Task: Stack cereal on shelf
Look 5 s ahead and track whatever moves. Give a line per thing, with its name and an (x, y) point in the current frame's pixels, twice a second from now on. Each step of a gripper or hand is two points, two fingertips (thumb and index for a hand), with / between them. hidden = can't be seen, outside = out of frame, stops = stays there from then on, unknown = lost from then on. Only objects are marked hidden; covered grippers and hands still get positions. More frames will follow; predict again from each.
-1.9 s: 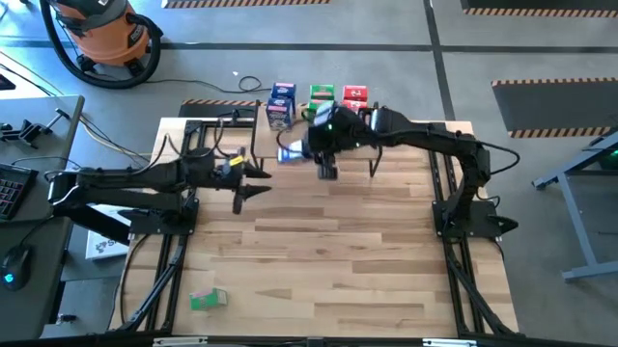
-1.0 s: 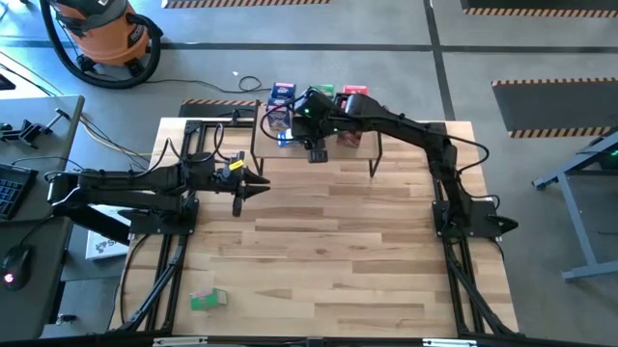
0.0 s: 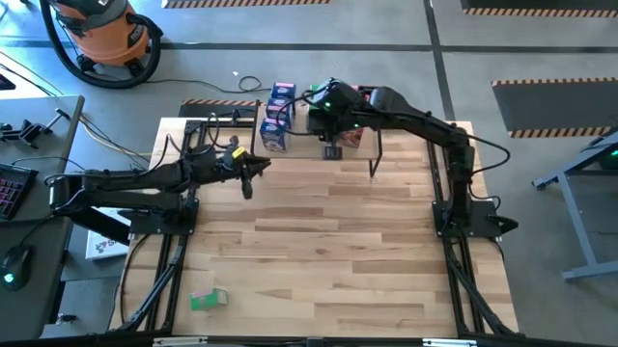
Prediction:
green cereal box: (209, 299) (209, 299) (209, 299) (209, 299) (209, 299) (209, 299) (211, 299) (216, 301) (220, 302) (238, 292) (259, 279)
robot's left gripper: (270, 160)/(271, 162) (279, 147)/(279, 147) (283, 137)/(283, 137) (263, 187)/(263, 187) (220, 245)/(220, 245) (178, 290)/(178, 290) (197, 296)/(197, 296) (237, 265)/(237, 265) (209, 288)/(209, 288) (218, 311)/(218, 311) (252, 275)/(252, 275)
robot's right gripper: (314, 131)/(314, 128) (315, 151)/(315, 151) (320, 158)/(320, 158) (310, 178)/(310, 178) (309, 199)/(309, 199) (310, 202)/(310, 202) stops

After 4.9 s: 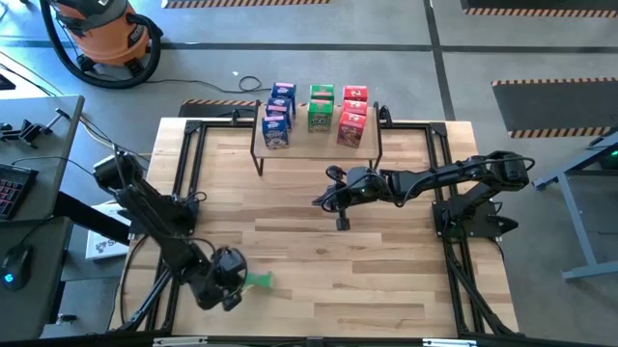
green cereal box: (255, 280) (273, 273) (275, 277) (298, 254) (303, 251) (304, 250) (304, 249) (298, 258) (293, 267) (287, 277) (277, 283)
robot's left gripper: (246, 283)/(246, 283) (269, 265)/(269, 265) (268, 286)/(268, 286) (290, 279)/(290, 279) (290, 270)/(290, 270) (289, 263)/(289, 263) (291, 258)/(291, 258) (286, 266)/(286, 266) (279, 276)/(279, 276) (271, 283)/(271, 283) (266, 287)/(266, 287)
robot's right gripper: (313, 204)/(313, 204) (313, 211)/(313, 208) (316, 235)/(317, 224) (314, 255)/(317, 239) (316, 251)/(321, 235) (318, 256)/(322, 239) (318, 257)/(322, 240) (319, 259)/(323, 241) (317, 254)/(324, 238) (317, 253)/(324, 237) (313, 257)/(318, 242)

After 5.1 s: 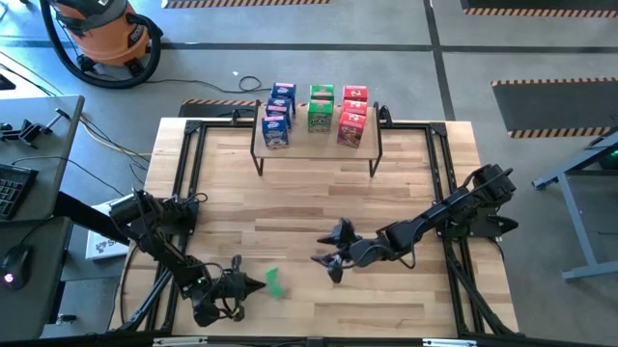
green cereal box: (275, 283) (278, 285) (277, 286) (276, 287) (281, 288) (283, 289) (286, 289) (287, 288) (289, 285) (291, 275) (300, 211)
robot's left gripper: (265, 286)/(265, 286) (267, 285)/(267, 285) (271, 276)/(271, 276) (264, 299)/(264, 299) (273, 293)/(273, 293) (279, 300)/(279, 300) (292, 302)/(292, 302) (292, 302)/(292, 302) (290, 303)/(290, 303) (275, 289)/(275, 289) (277, 263)/(277, 263)
robot's right gripper: (311, 258)/(317, 242) (305, 265)/(308, 249) (293, 303)/(292, 295) (292, 304)/(292, 304) (298, 299)/(298, 299) (298, 307)/(299, 297) (293, 298)/(298, 277) (289, 300)/(293, 279) (287, 292)/(291, 274) (288, 294)/(289, 282) (298, 219)/(296, 207)

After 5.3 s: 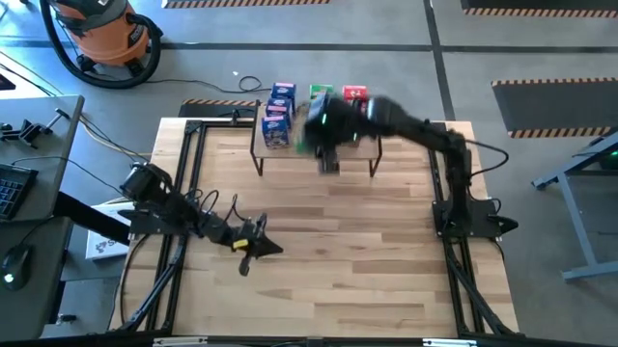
green cereal box: (309, 144) (316, 124) (314, 133) stops
robot's left gripper: (283, 252)/(283, 252) (287, 234)/(287, 234) (287, 234)/(287, 234) (287, 234)/(287, 234) (287, 234)/(287, 234) (287, 226)/(287, 226) (275, 200)/(275, 200) (267, 192)/(267, 192) (268, 187)/(268, 187) (259, 180)/(259, 180) (246, 172)/(246, 172)
robot's right gripper: (309, 155)/(308, 143) (316, 126)/(316, 116) (312, 134)/(313, 125) (313, 135)/(314, 123) (314, 130)/(316, 117) (321, 122)/(322, 113) (300, 141)/(300, 140) (298, 169)/(298, 169) (351, 181)/(351, 181) (383, 183)/(383, 183) (390, 179)/(390, 179)

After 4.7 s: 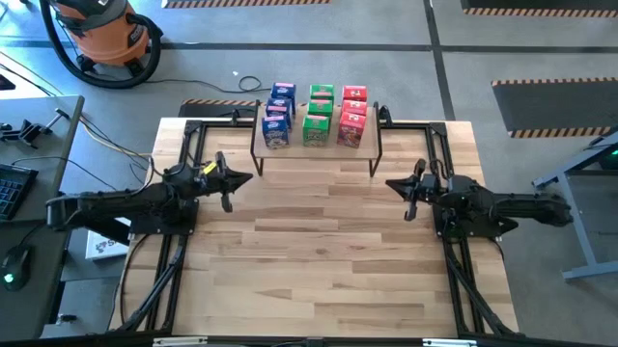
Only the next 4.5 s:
human hand: outside outside outside outside outside outside outside (1, 281)/(19, 261) (1, 278)/(13, 259) (0, 274)/(5, 256)
robot's left gripper: (254, 176)/(254, 176) (240, 168)/(240, 168) (241, 166)/(241, 166) (242, 176)/(242, 176) (242, 181)/(242, 181) stops

